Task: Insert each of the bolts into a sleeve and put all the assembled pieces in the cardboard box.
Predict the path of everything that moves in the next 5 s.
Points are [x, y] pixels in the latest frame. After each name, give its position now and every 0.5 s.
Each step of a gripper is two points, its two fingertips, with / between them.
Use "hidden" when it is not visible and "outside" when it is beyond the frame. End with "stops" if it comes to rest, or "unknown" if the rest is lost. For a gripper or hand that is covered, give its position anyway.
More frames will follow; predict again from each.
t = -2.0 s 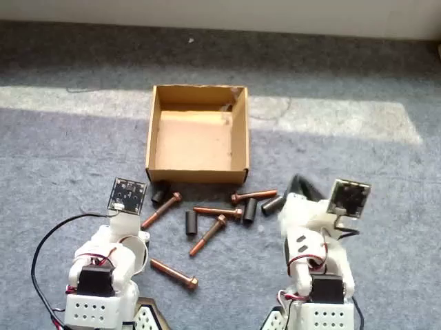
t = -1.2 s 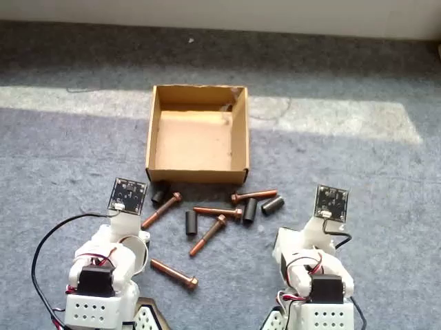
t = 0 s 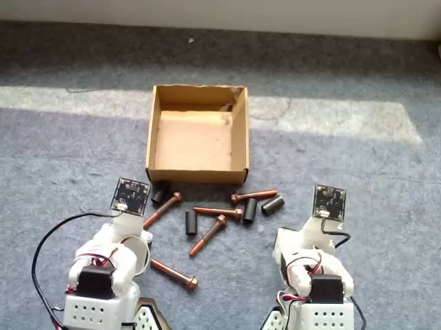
black sleeve: [272, 205] [272, 205] hidden hidden hidden hidden hidden hidden hidden [289, 219] [288, 219]
left gripper: [127, 226]/[132, 228] [102, 203]/[109, 203] stops
right gripper: [293, 230]/[298, 230] [296, 199]/[302, 197] [283, 202]/[293, 203] [269, 206]/[284, 209] [258, 208]/[278, 214] [261, 204]/[283, 212] [264, 204]/[287, 213] [267, 206]/[289, 215] [270, 209]/[292, 217] [271, 212]/[292, 220] [274, 219]/[294, 222]

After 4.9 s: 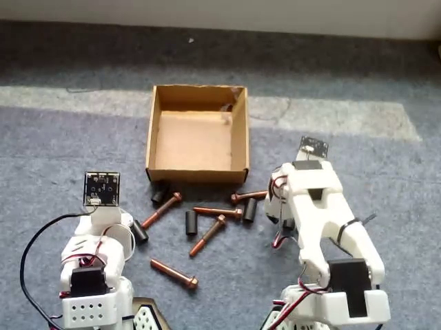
black sleeve: [288, 219] [289, 217] hidden [287, 201] [287, 201] [287, 201] [289, 196] [250, 186] [211, 200] [194, 209] [195, 208]
copper bolt: [162, 210] [162, 210] [162, 210] [162, 210] [162, 210] [162, 210] hidden [143, 160] [147, 154] [172, 162] [179, 175]
left gripper: [102, 203]/[109, 203] [102, 203]/[109, 203] [93, 199]/[101, 200] [122, 188]/[138, 195] [152, 193]/[176, 206] [156, 197]/[174, 210] [169, 192]/[178, 199] [146, 163]/[160, 168] [141, 144]/[158, 148] [167, 152]/[186, 157] [173, 165]/[193, 171]
right gripper: [272, 219]/[293, 223] [279, 218]/[297, 220] [278, 214]/[296, 215] [278, 203]/[295, 207] [278, 201]/[295, 205] [278, 201]/[295, 205] [280, 196]/[297, 200] [238, 187]/[258, 187] [200, 205]/[218, 195] [184, 217]/[201, 202] [186, 217]/[201, 200]

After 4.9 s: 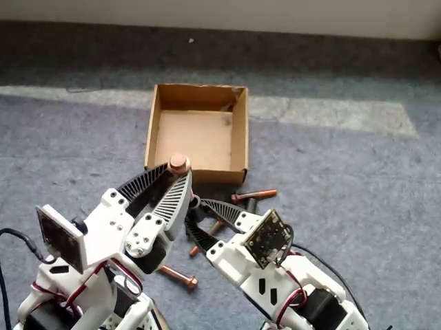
black sleeve: [195, 208] hidden [195, 201] [218, 181] hidden hidden hidden hidden [223, 143] stops
copper bolt: [176, 173] [190, 181] [194, 198] [219, 181] hidden hidden hidden hidden [223, 147] stops
black sleeve: [192, 223] hidden hidden [192, 223] [192, 223] [192, 223] [192, 223] hidden hidden hidden [295, 170]
left gripper: [170, 163]/[190, 169] [183, 171]/[202, 178] [178, 173]/[212, 190] [85, 158]/[121, 152] [72, 173]/[108, 166] [60, 189]/[95, 180] [52, 198]/[87, 188] [52, 198]/[87, 188] [52, 198]/[87, 188] [97, 200]/[129, 202] [141, 202]/[171, 216]
right gripper: [185, 217]/[201, 200] [187, 217]/[203, 199] [192, 217]/[206, 197] [207, 179]/[228, 174] [208, 166]/[229, 160] [209, 153]/[230, 146] [204, 162]/[224, 155] [190, 204]/[210, 197] [184, 225]/[201, 221] [228, 202]/[244, 195] [271, 179]/[287, 170]

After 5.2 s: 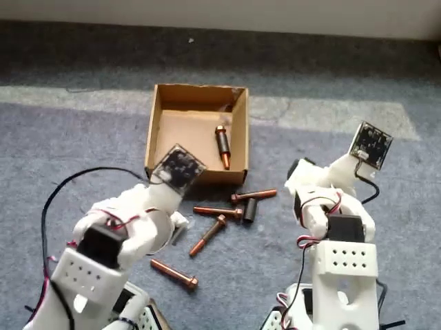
black sleeve: [295, 170] [306, 168] [305, 172] [304, 175] [250, 177] [202, 199] [185, 203] [183, 197] [185, 198] [185, 197] [227, 178]
copper bolt: [208, 236] [208, 236] [208, 236] [201, 225] hidden [165, 174] [161, 172] [163, 172] [172, 175] [184, 195] [227, 177]
left gripper: [158, 203]/[187, 222] [195, 214]/[218, 229] [207, 223]/[220, 233] [203, 215]/[212, 223] [178, 172]/[192, 179] [159, 162]/[178, 166] [154, 160]/[174, 163] [157, 160]/[176, 164] [167, 165]/[185, 168] [171, 173]/[206, 186] [97, 166]/[136, 163]
right gripper: [289, 170]/[304, 160] [300, 169]/[317, 159] [298, 173]/[316, 162] [298, 175]/[315, 165] [238, 178]/[256, 173] [190, 202]/[208, 192] [175, 211]/[189, 192] [174, 208]/[185, 185] [177, 209]/[189, 185] [182, 208]/[195, 183] [214, 174]/[234, 169]

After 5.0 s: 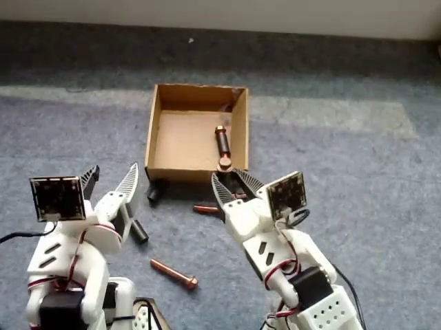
black sleeve: [223, 143] hidden [227, 151] [195, 154] [191, 157] stops
copper bolt: [223, 147] hidden [227, 153] [196, 157] [193, 159] stops
black sleeve: [227, 178] [224, 133] [212, 141] [176, 142] [163, 145] stops
copper bolt: [227, 177] [224, 135] [212, 147] [178, 147] [164, 150] stops
black sleeve: hidden [250, 210] [250, 210] [250, 210] [250, 210] hidden hidden [304, 176] [323, 178] stops
left gripper: [97, 166]/[136, 163] [86, 192]/[124, 190] [83, 193]/[120, 190] [83, 193]/[120, 190] [83, 193]/[120, 190] [85, 191]/[122, 189] [107, 181]/[142, 186] [161, 183]/[188, 203] [203, 192]/[217, 215] [223, 206]/[226, 219] [219, 194]/[223, 204]
right gripper: [214, 174]/[234, 169] [214, 135]/[233, 129] [206, 142]/[227, 138] [236, 195]/[259, 189] [238, 212]/[262, 208] [245, 209]/[263, 208] [267, 191]/[284, 188] [298, 177]/[315, 166] [318, 178]/[338, 169] stops

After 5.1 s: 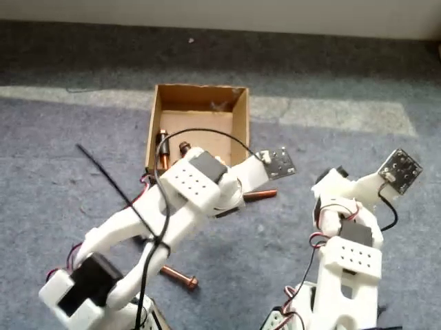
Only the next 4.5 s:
black sleeve: [323, 177] [265, 173] [214, 189] [196, 194] [195, 196] [191, 197] [199, 188] [221, 172] [225, 139] hidden
copper bolt: hidden hidden [157, 151] [174, 162] [185, 168] [184, 167] [193, 167] [220, 169] [225, 142] hidden
left gripper: [218, 191]/[223, 201] [179, 162]/[192, 170] [154, 146]/[172, 148] [168, 152]/[187, 156] [180, 158]/[198, 163] [177, 158]/[197, 162] [162, 158]/[187, 162] [131, 160]/[167, 166] [91, 184]/[128, 183] [78, 191]/[115, 187]
right gripper: [318, 178]/[339, 168] [256, 174]/[274, 170] [204, 192]/[221, 182] [189, 201]/[202, 184] [187, 205]/[200, 185] [185, 208]/[197, 186] [192, 196]/[205, 178] [211, 173]/[228, 165] [215, 143]/[233, 139] [211, 141]/[231, 138]

